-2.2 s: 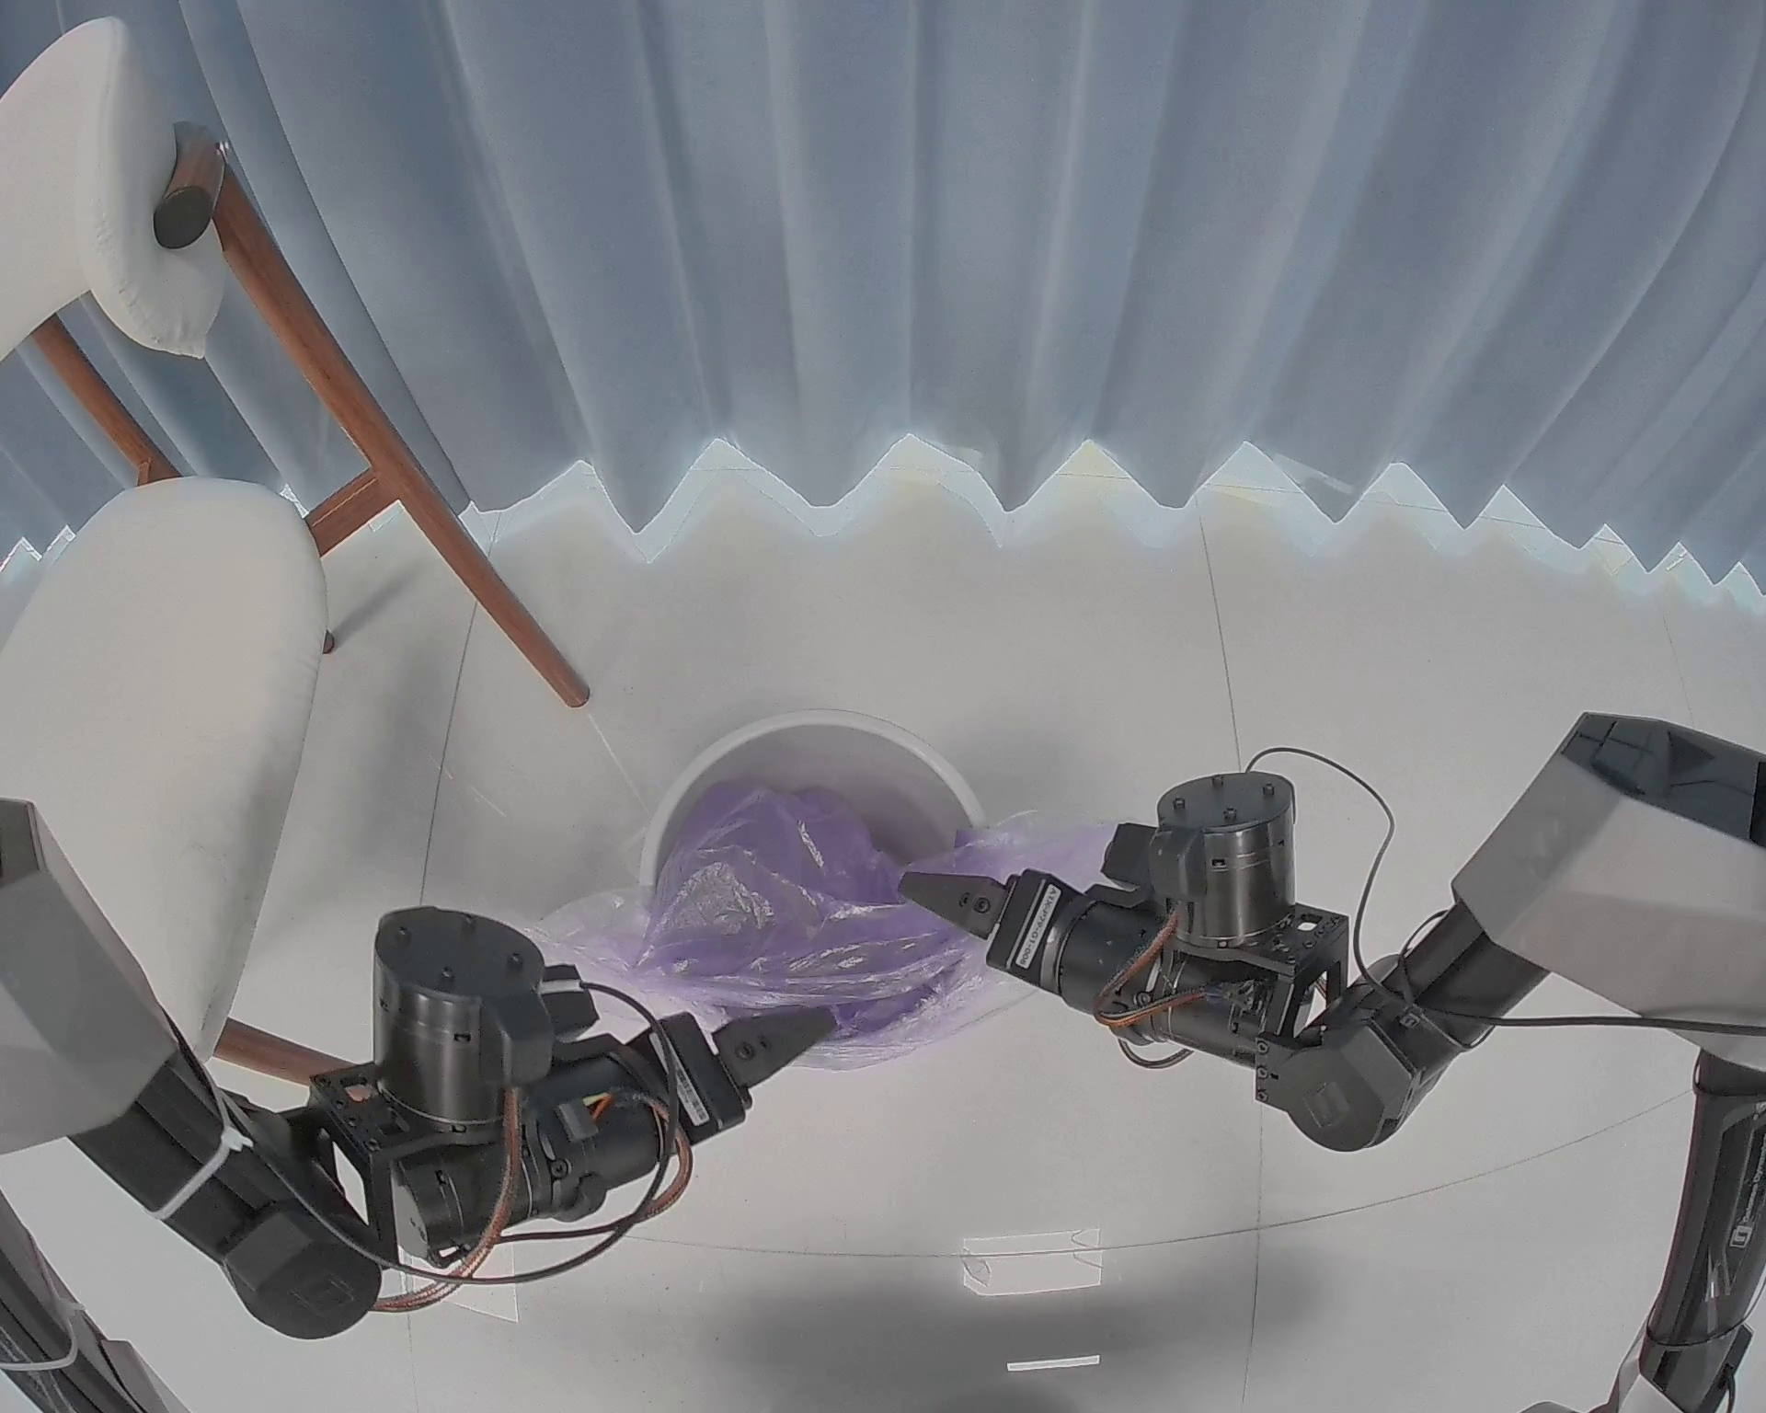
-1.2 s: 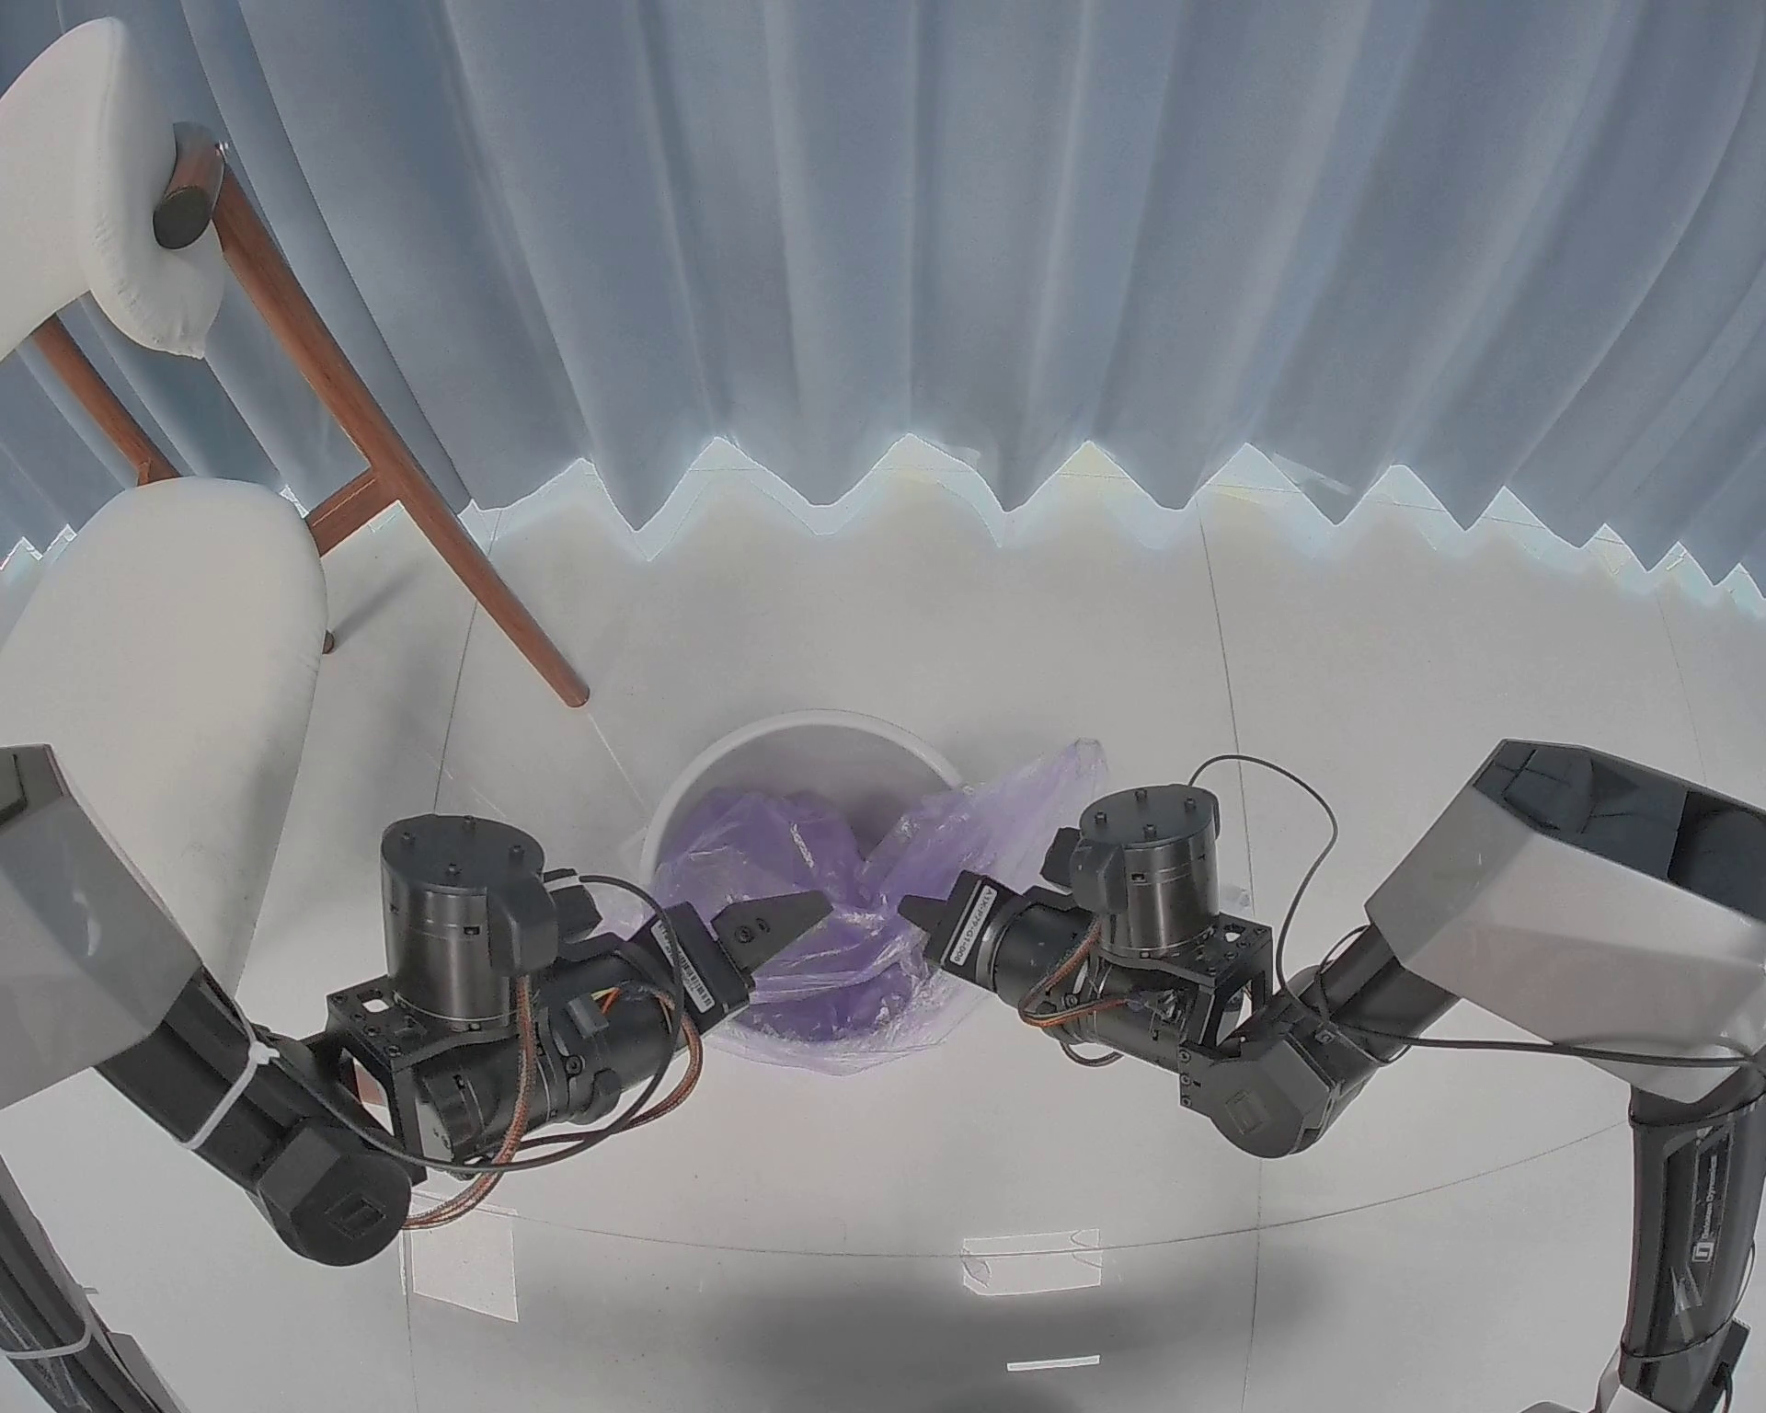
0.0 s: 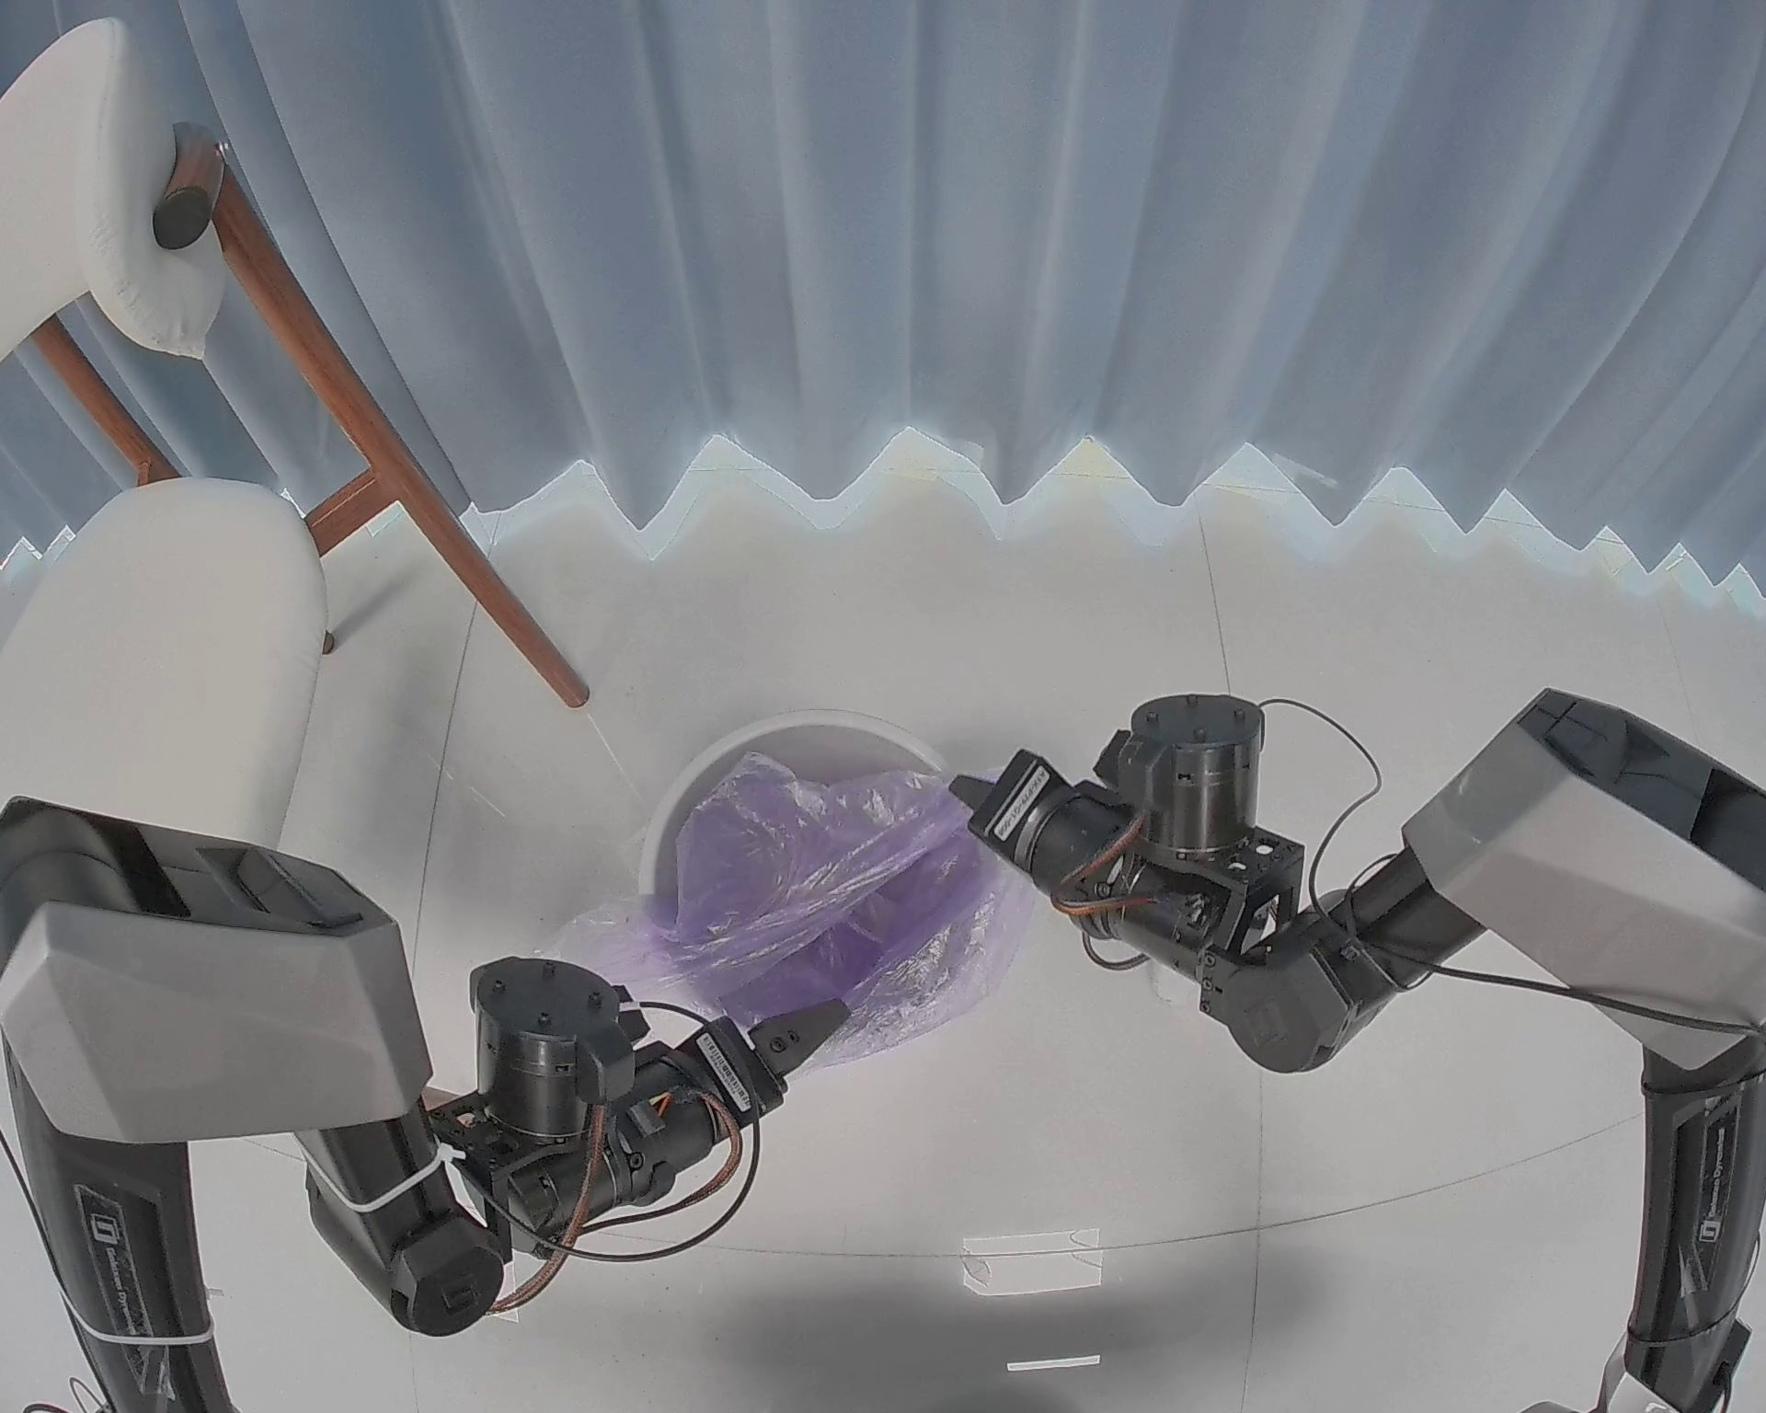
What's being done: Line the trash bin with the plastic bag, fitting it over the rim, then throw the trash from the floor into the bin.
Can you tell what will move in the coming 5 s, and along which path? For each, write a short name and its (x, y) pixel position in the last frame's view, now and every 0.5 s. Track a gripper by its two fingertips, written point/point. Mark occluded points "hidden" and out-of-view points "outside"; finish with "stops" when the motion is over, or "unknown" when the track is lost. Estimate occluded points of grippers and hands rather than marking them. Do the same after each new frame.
purple plastic bag: (817, 911) (827, 881) (835, 864) (838, 864) (850, 863) (850, 867) (850, 865) (847, 864) (840, 864) stops
robot's left gripper: (746, 1079)/(840, 1013) (752, 1092)/(847, 1029) (788, 1076)/(889, 1015) (798, 1037)/(909, 984) (827, 898)/(983, 961) (729, 799)/(855, 898) (749, 820)/(864, 920) (799, 843)/(806, 849) (749, 798)/(755, 801) (704, 782)/(711, 783) (658, 771)/(665, 770)
robot's right gripper: (959, 791)/(964, 795) (923, 654)/(928, 659) (904, 588)/(914, 599) (892, 579)/(975, 663) (964, 510)/(1050, 613) (1082, 531)/(1159, 645) (1109, 502)/(1181, 622) (1105, 530)/(1179, 646) (1065, 794)/(1177, 811) (1003, 847)/(1114, 849) (1026, 865)/(1053, 865)

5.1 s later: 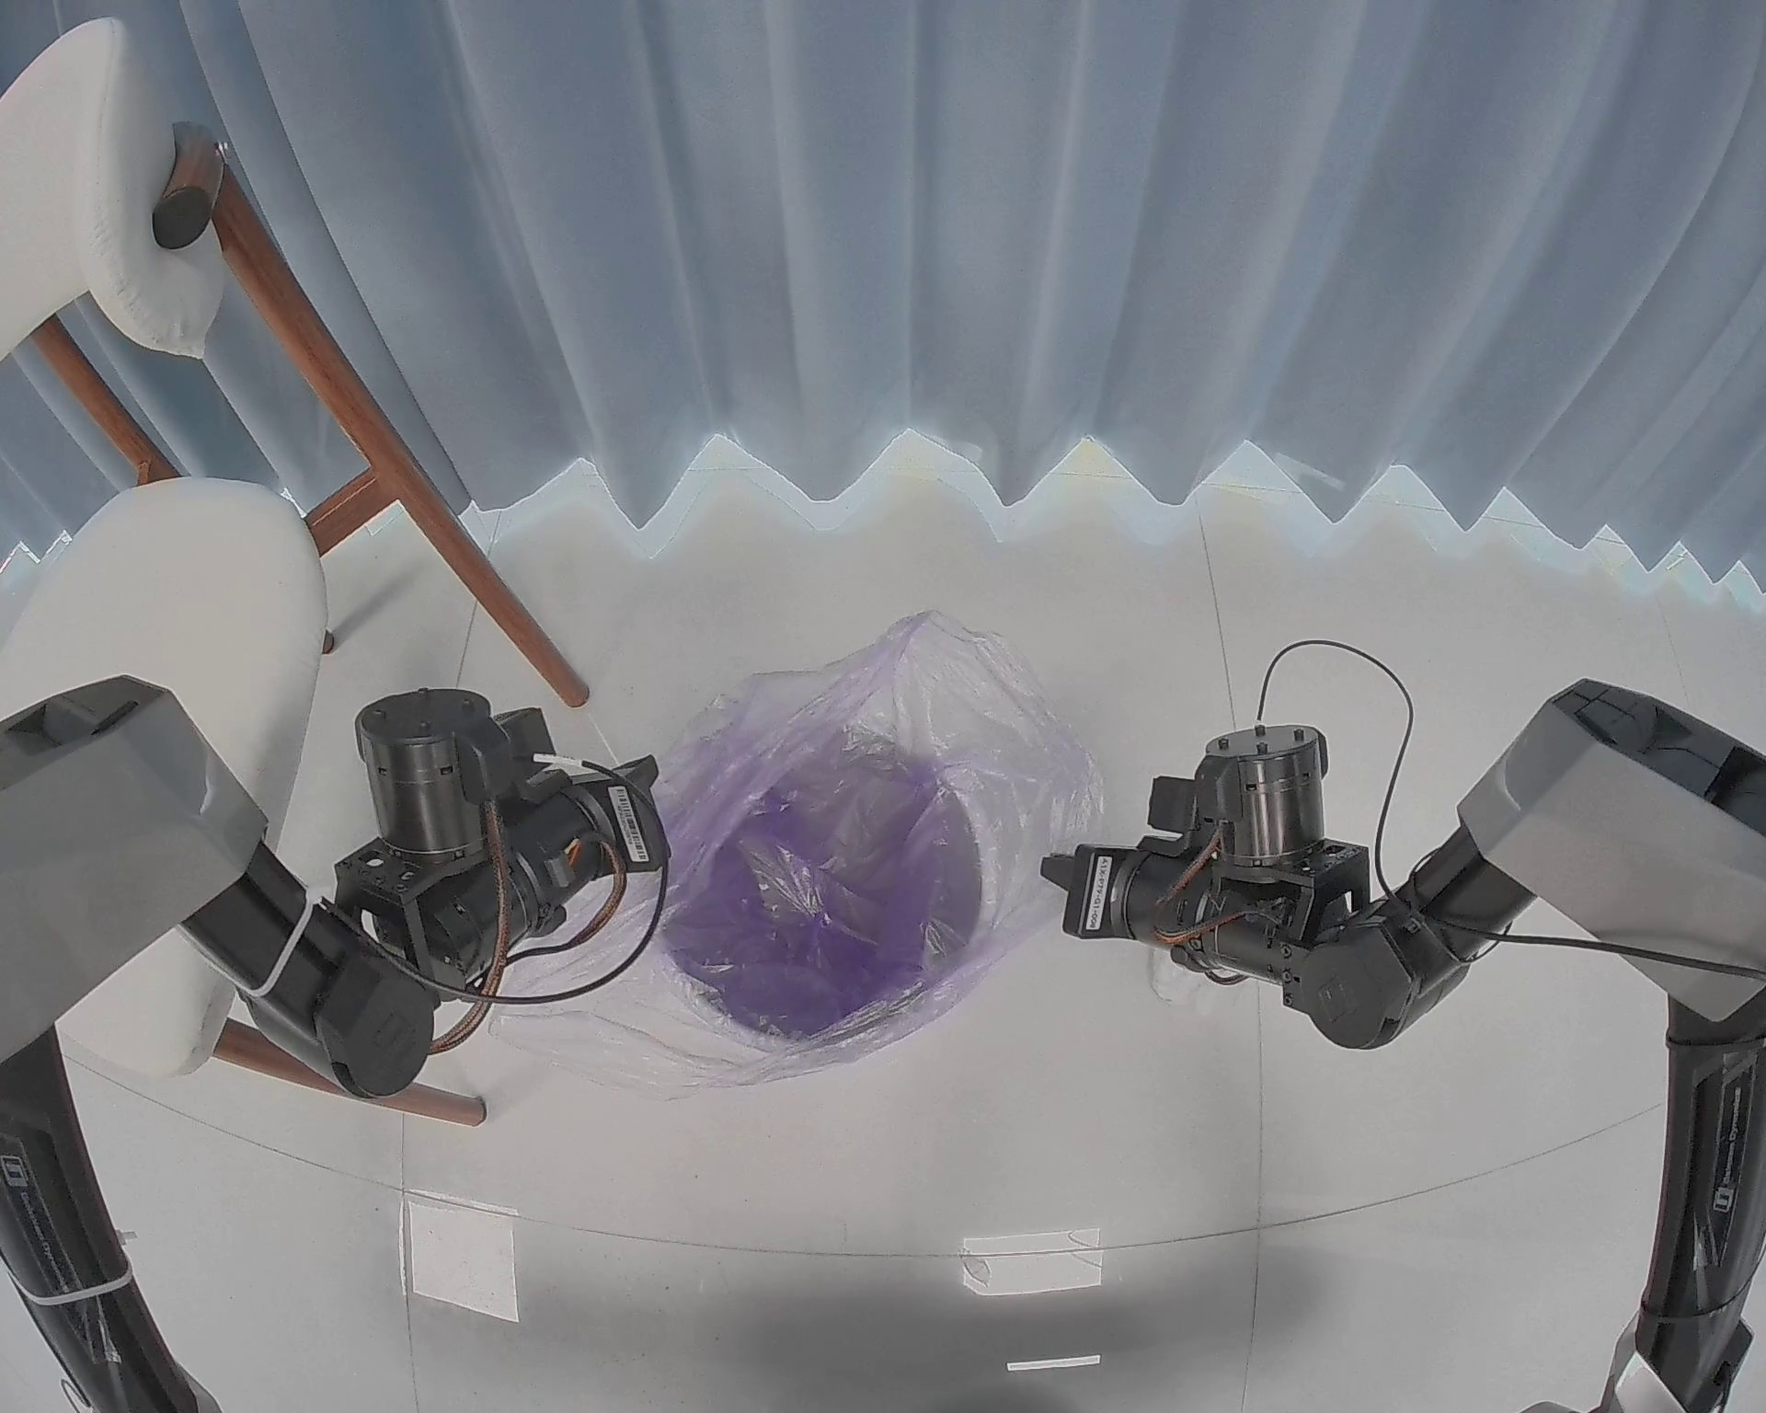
robot's left gripper: (645, 769)/(651, 769) (626, 752)/(632, 749) (569, 723)/(655, 683) (542, 769)/(675, 761) (662, 791)/(694, 807) (663, 792)/(669, 795) (637, 713)/(643, 714) (616, 685)/(622, 686) (663, 715)/(676, 718) (599, 842)/(717, 940) (663, 818)/(696, 843)
robot's right gripper: (1049, 870)/(1055, 870) (1078, 896)/(1084, 896) (1029, 887)/(1110, 882) (1006, 862)/(1110, 856) (1008, 833)/(1118, 830) (1016, 798)/(1128, 798) (996, 784)/(1107, 768) (1008, 705)/(1110, 696) (992, 700)/(1094, 692) (974, 725)/(1077, 714) (971, 722)/(1076, 711)

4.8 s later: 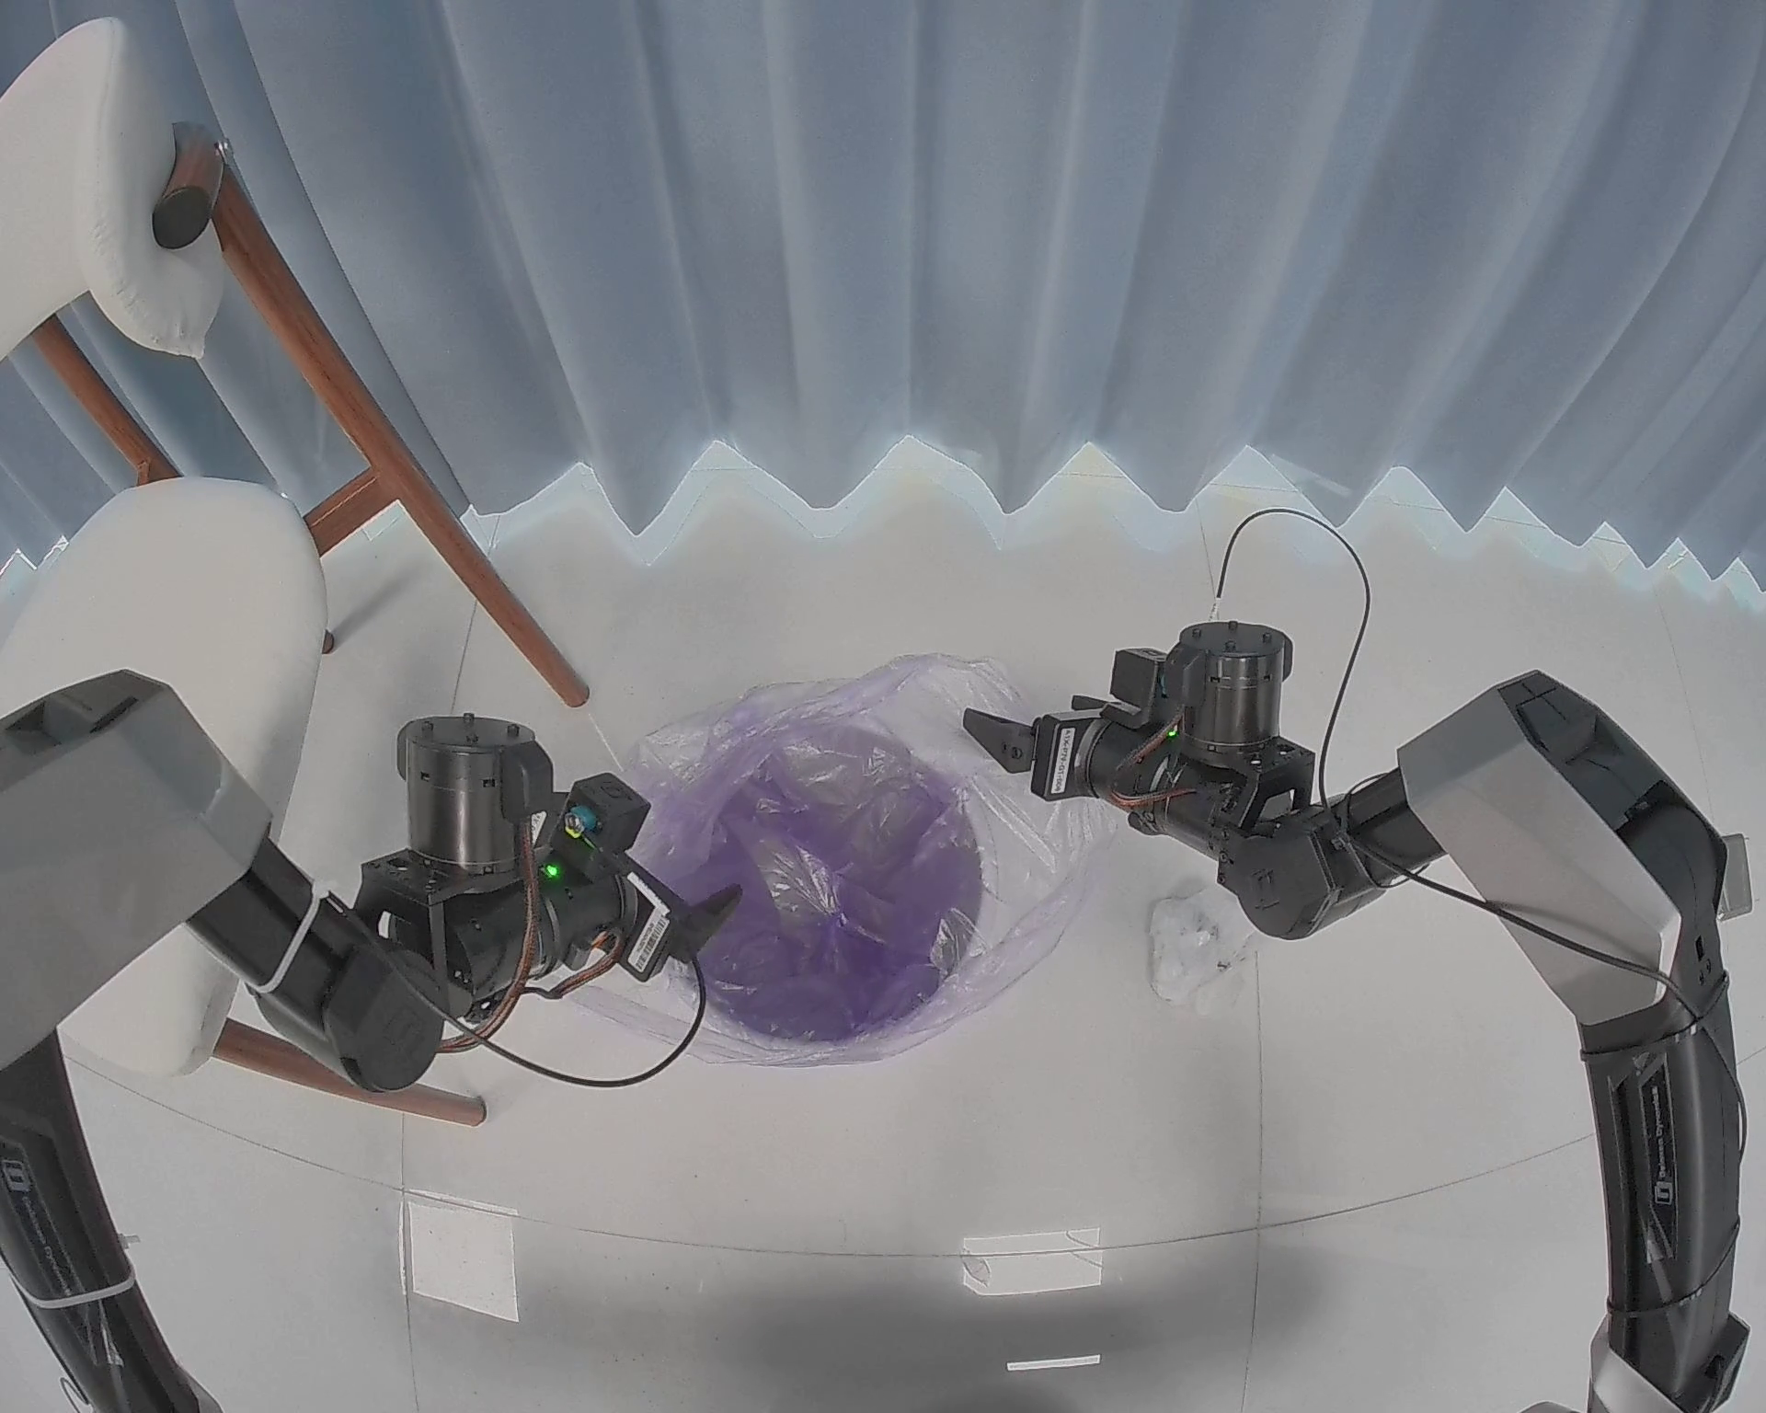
robot's left gripper: (621, 808)/(730, 894) (654, 768)/(659, 771) (656, 761)/(662, 761) (611, 745)/(616, 743) (657, 726)/(661, 723) (644, 762)/(648, 758) (627, 792)/(632, 789) (583, 804)/(647, 755) (509, 817)/(610, 739) (515, 942)/(633, 889) (607, 957)/(725, 914)
robot's right gripper: (974, 721)/(1077, 711) (970, 720)/(1075, 711) (971, 686)/(1065, 712) (977, 704)/(1067, 737) (970, 712)/(1060, 743) (977, 725)/(1070, 758) (988, 756)/(1081, 787) (1015, 707)/(1108, 747) (1067, 734)/(1163, 778) (1047, 832)/(1150, 861) (995, 877)/(1104, 892)

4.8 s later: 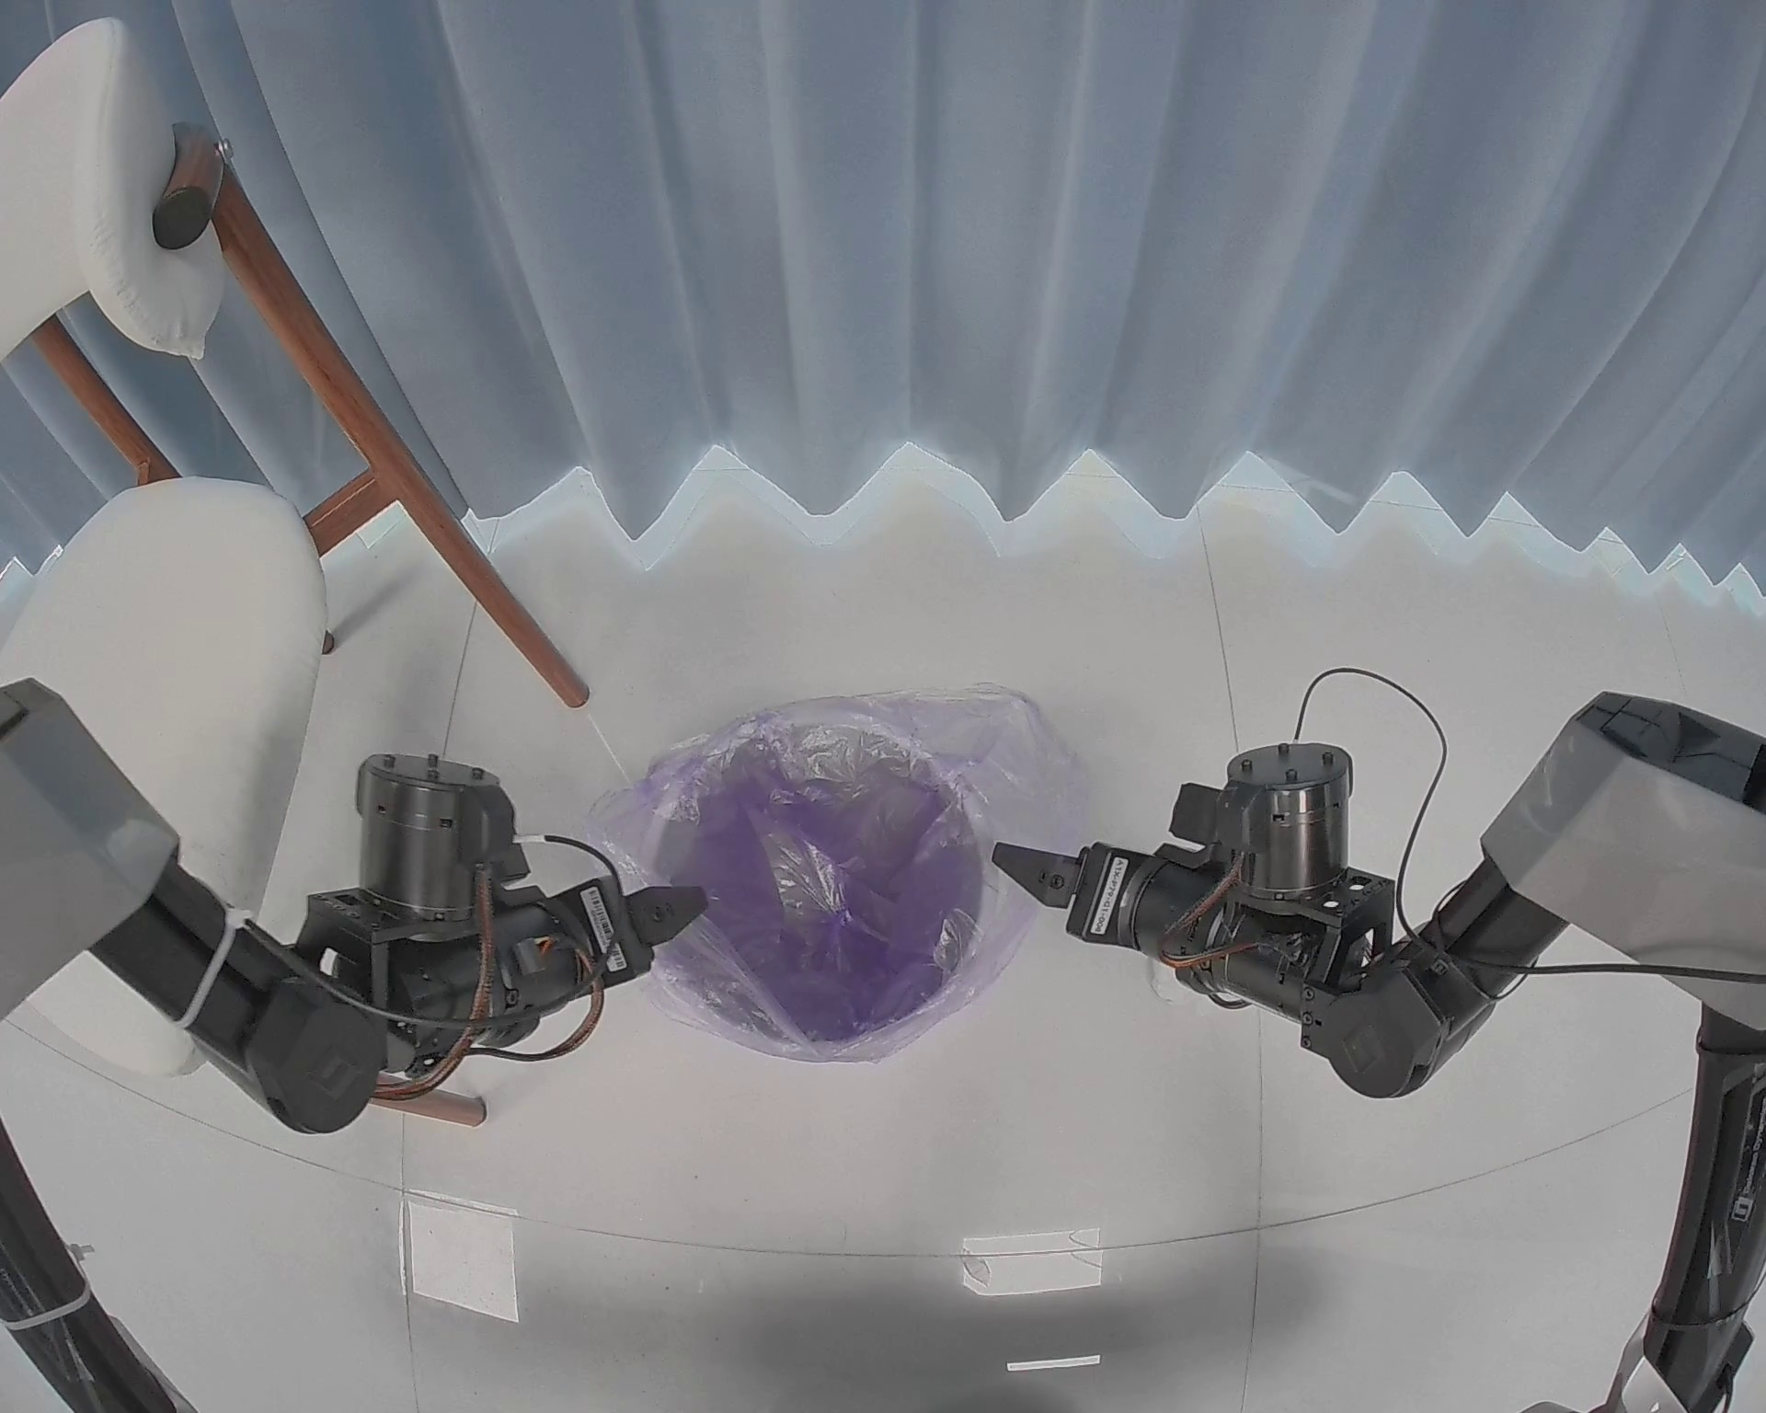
purple plastic bag: (836, 869) (834, 874) (829, 886) (826, 889) (829, 889) (859, 900) (908, 905) (880, 900) (861, 902) (855, 902) (871, 905)
robot's left gripper: (578, 948)/(698, 902) (620, 986)/(739, 948) (558, 1082)/(688, 1067) (543, 1114)/(667, 1100) (565, 1116)/(685, 1099) (518, 1125)/(653, 1119) (374, 996)/(506, 986) (339, 972)/(462, 956) stops
robot's right gripper: (1004, 856)/(1113, 876) (992, 922)/(1103, 928) (1006, 988)/(1117, 988) (995, 976)/(1103, 978) (1017, 969)/(1122, 976) (1149, 1043)/(1256, 1046) (1273, 1019)/(1373, 1013) (1161, 1027)/(1267, 1008) (1032, 987)/(1139, 967) (1009, 974)/(1114, 956) (1221, 976)/(1317, 968)

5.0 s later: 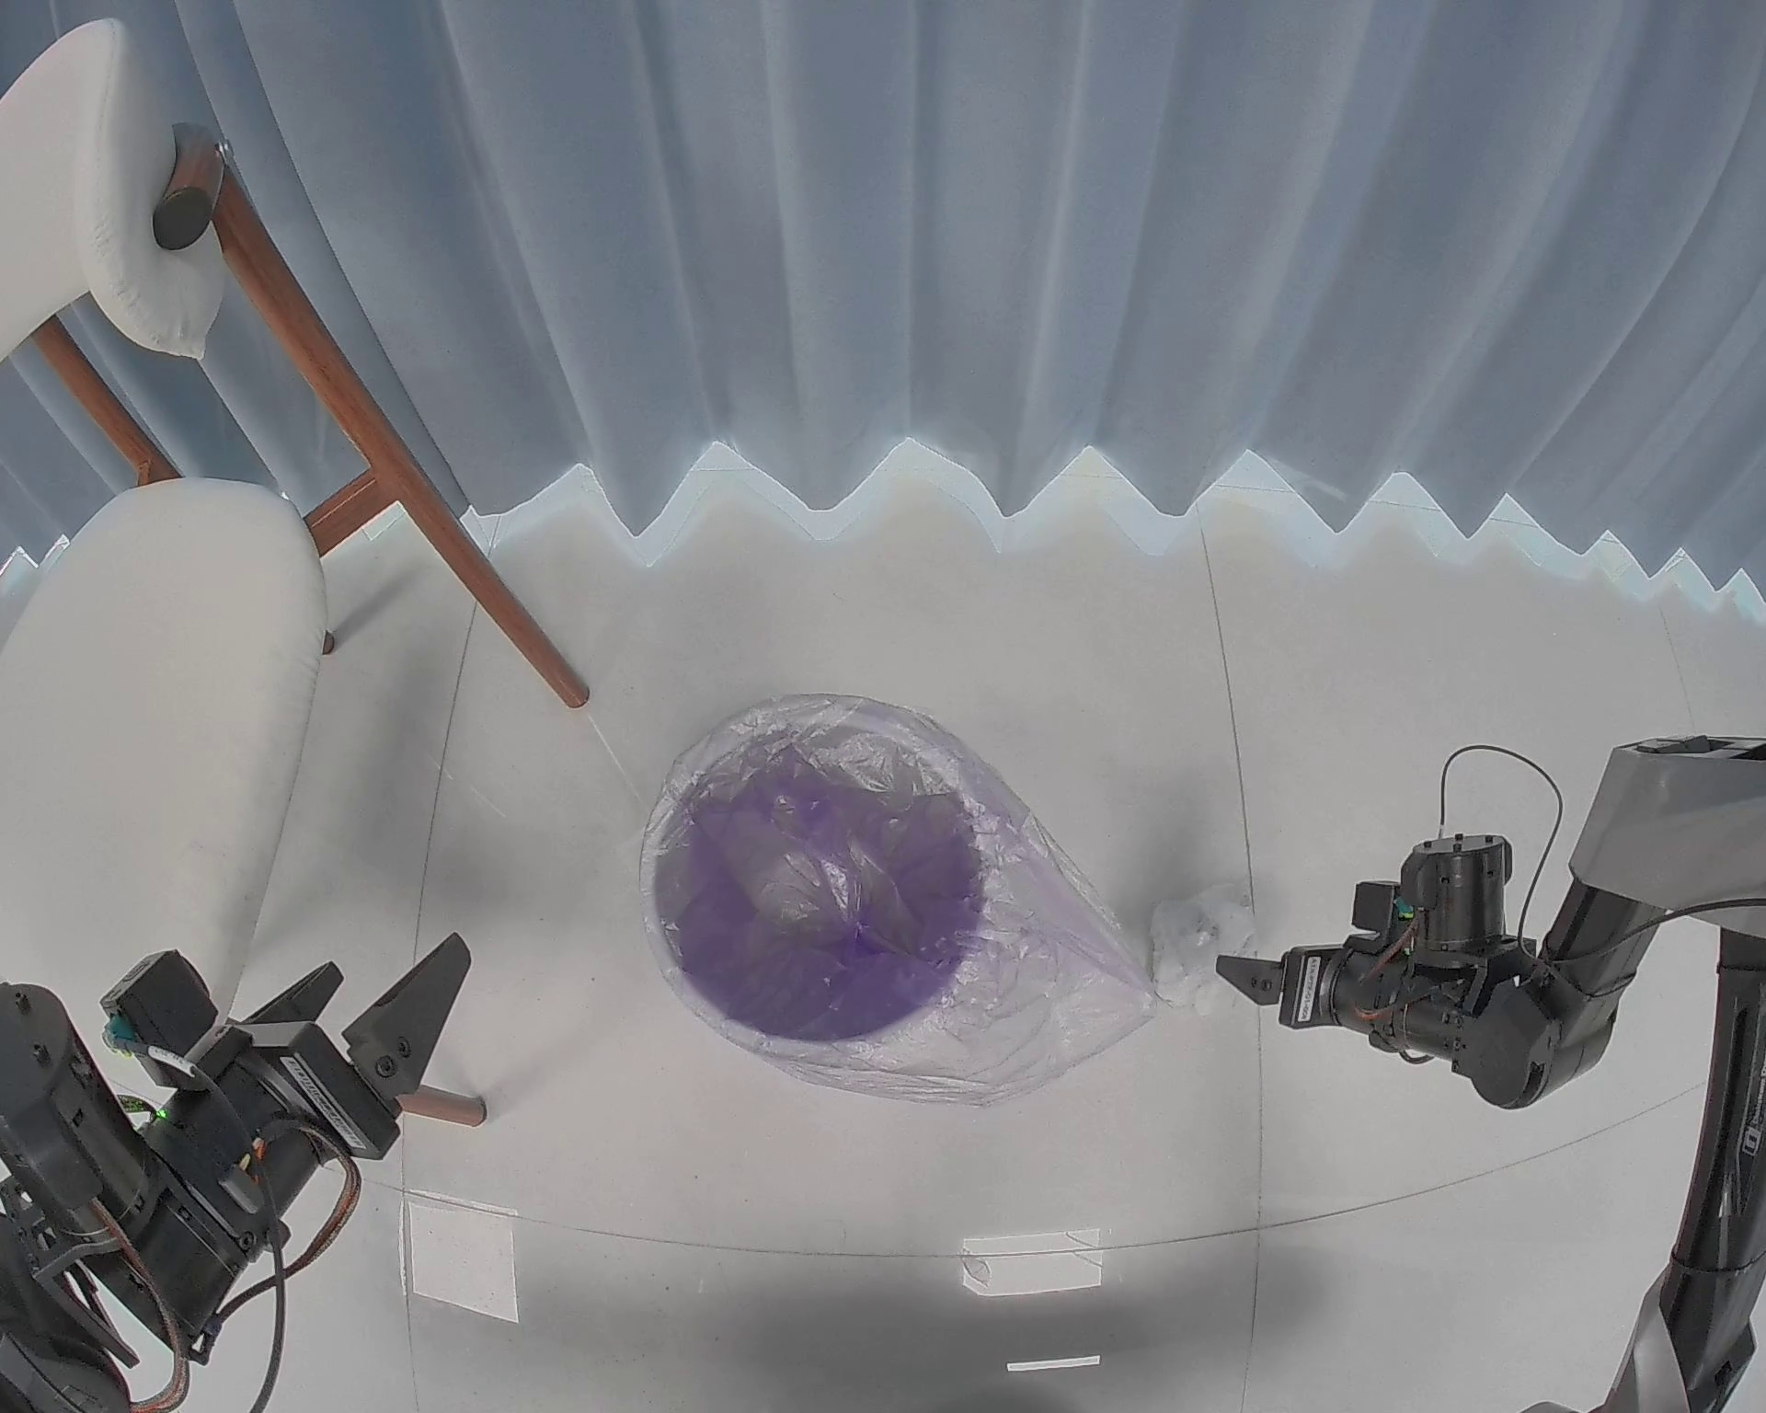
crumpled white trash: (1203, 944) (1203, 944) (1213, 949) (1233, 945) (1286, 870) (1279, 853) (1132, 790) (992, 765) (868, 794) (801, 835) (802, 885)
robot's left gripper: (338, 973)/(458, 953) (336, 1002)/(456, 980) (326, 1016)/(439, 986) (310, 1020)/(422, 986) (267, 1005)/(372, 968) (95, 1000)/(193, 972) (52, 1177)/(163, 1194) (50, 1179)/(160, 1211) (78, 1183)/(207, 1252) stops
robot's right gripper: (1224, 970)/(1320, 963) (1219, 911)/(1310, 913) (1231, 898)/(1291, 899) (1258, 908)/(1264, 908) (1328, 791)/(1335, 792) (1341, 818)/(1349, 816) (1175, 672)/(1183, 669) (1040, 693)/(1049, 689) (929, 737)/(937, 733) (823, 791)/(831, 787) (778, 832)/(876, 778)

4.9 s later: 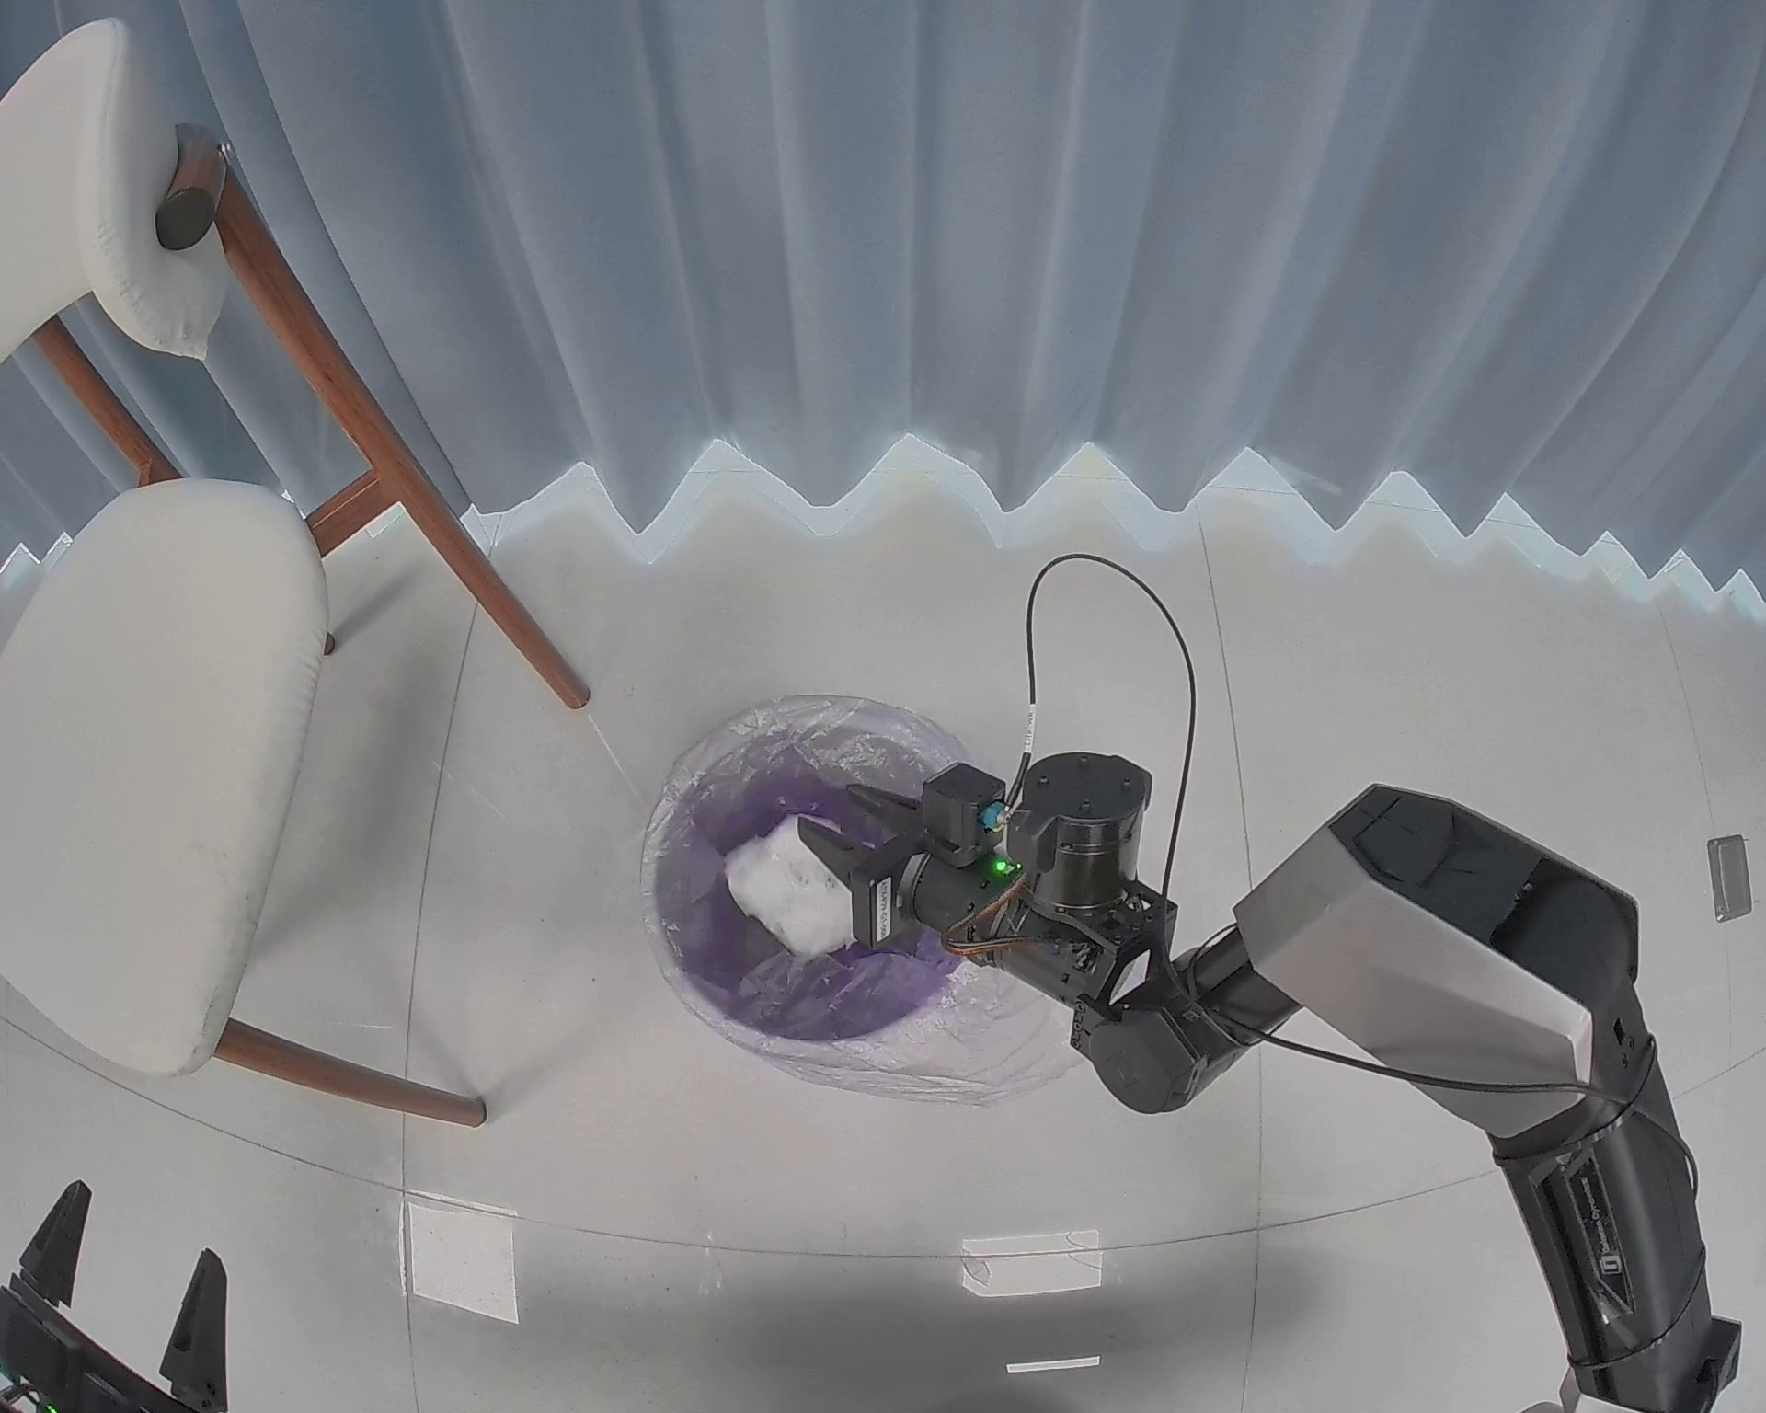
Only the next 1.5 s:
robot's right gripper: (808, 826)/(853, 801) (835, 768)/(963, 712) (1303, 665)/(1414, 639) (1632, 880)/(1713, 833)

